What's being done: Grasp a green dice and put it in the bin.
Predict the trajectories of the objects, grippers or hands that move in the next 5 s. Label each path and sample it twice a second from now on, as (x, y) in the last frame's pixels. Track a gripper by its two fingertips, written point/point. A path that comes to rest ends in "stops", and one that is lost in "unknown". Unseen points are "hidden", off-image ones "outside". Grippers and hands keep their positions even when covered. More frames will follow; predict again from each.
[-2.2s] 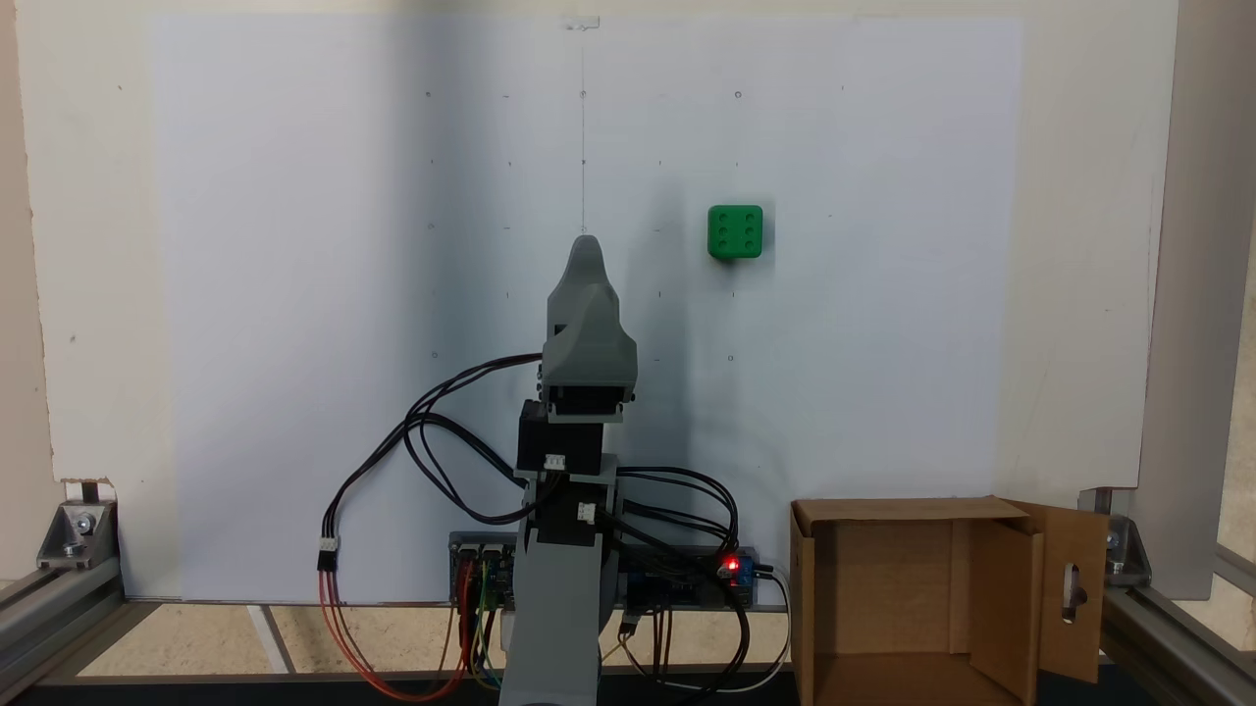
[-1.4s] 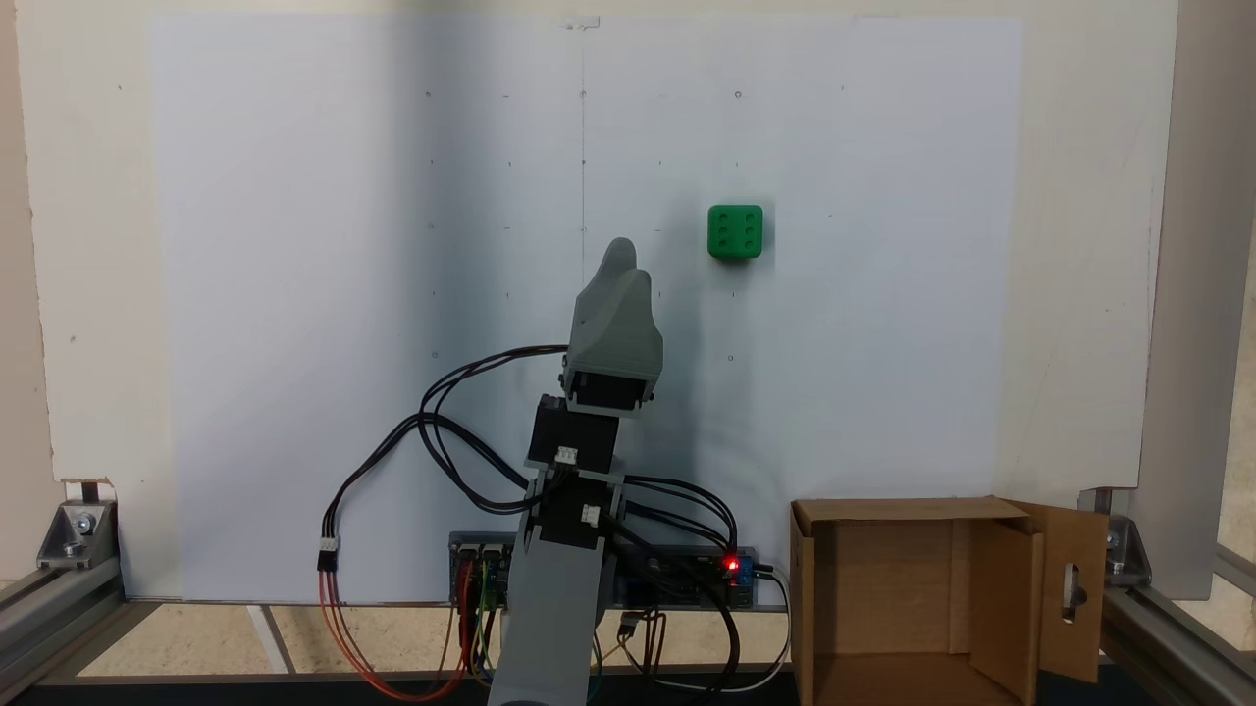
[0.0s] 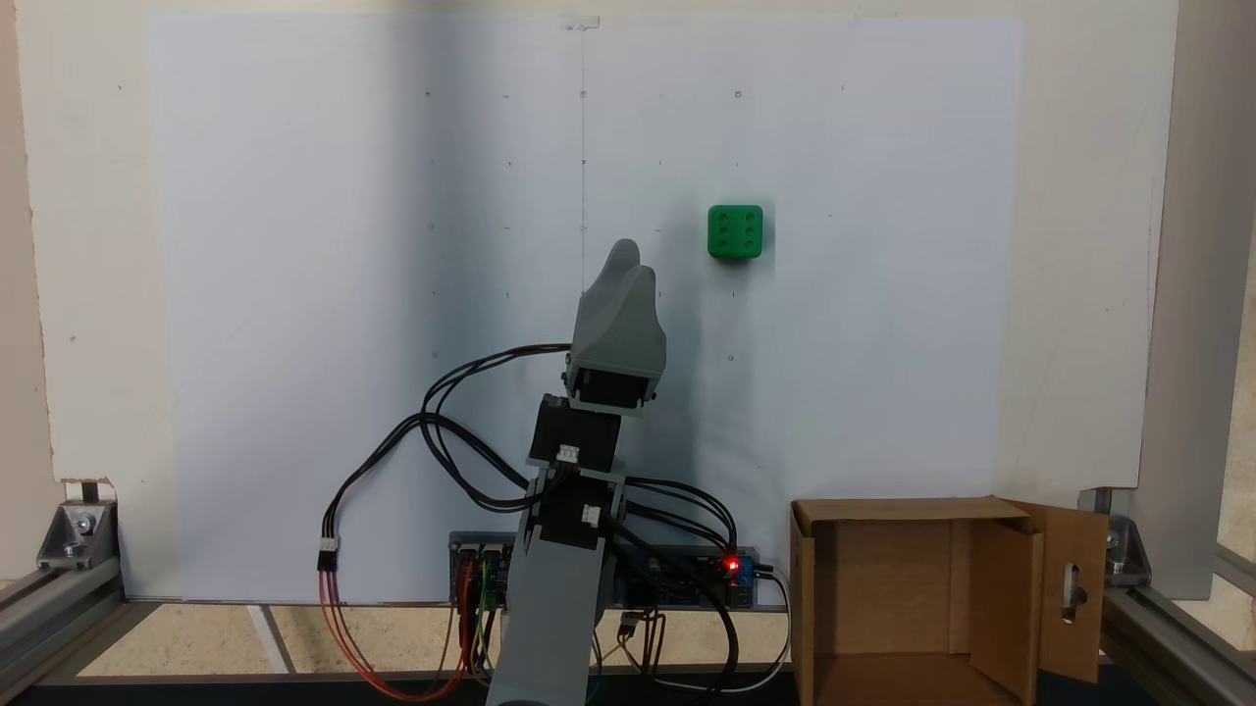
gripper: (621, 323)/(614, 283) (602, 319)/(606, 281) (594, 204)/(592, 231) (611, 184)/(603, 239) (720, 240)/(692, 323) (767, 184)/(762, 278) (754, 163)/(757, 255) (769, 138)/(770, 230) (764, 140)/(762, 227) (767, 132)/(764, 217) (764, 127)/(761, 210)

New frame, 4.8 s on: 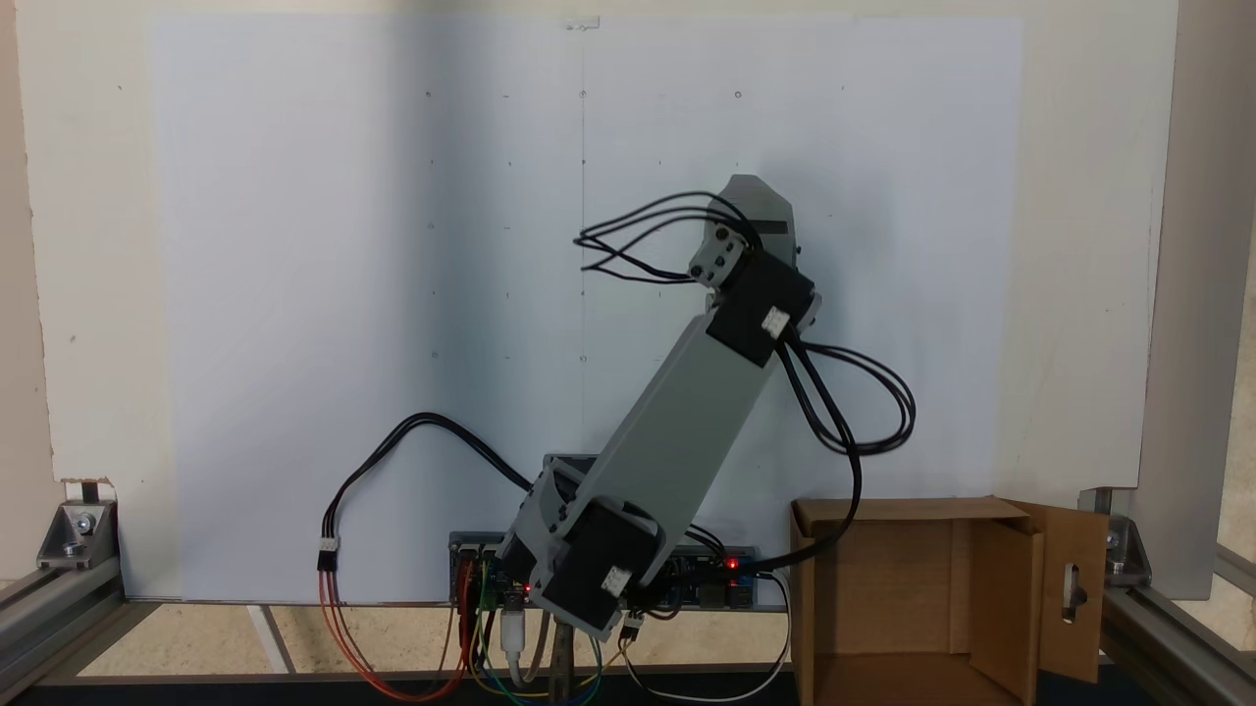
gripper: (761, 130)/(760, 214) (768, 127)/(764, 210) (758, 143)/(753, 222) (766, 130)/(756, 206) (756, 133)/(749, 201) (757, 137)/(750, 192) (751, 165)/(746, 202) (828, 241)/(805, 279) (1063, 572)/(1012, 570) (1038, 600)/(994, 599) (1193, 527)/(1080, 515)

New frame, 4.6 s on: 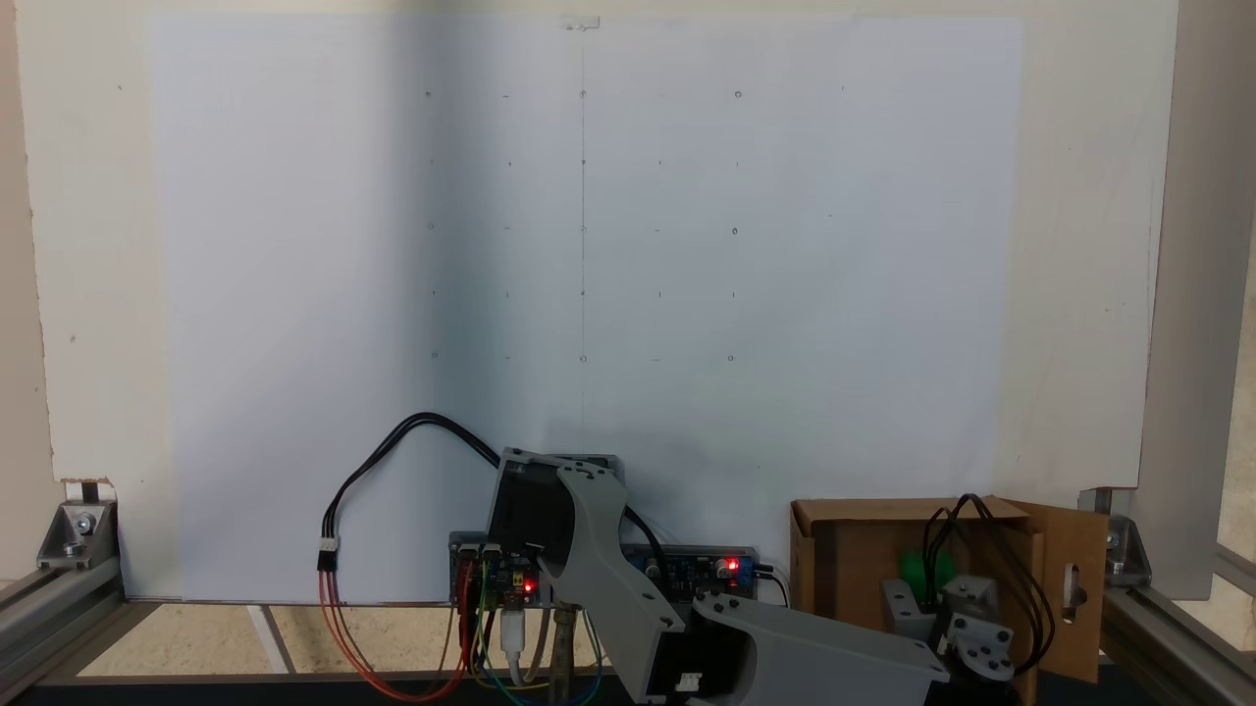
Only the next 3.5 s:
gripper: (1060, 602)/(994, 600) (1185, 434)/(1068, 429) (672, 70)/(644, 139) (570, 136)/(563, 177) (573, 206)/(566, 213) (570, 298)/(565, 255) (564, 354)/(566, 298) (564, 360)/(565, 302)

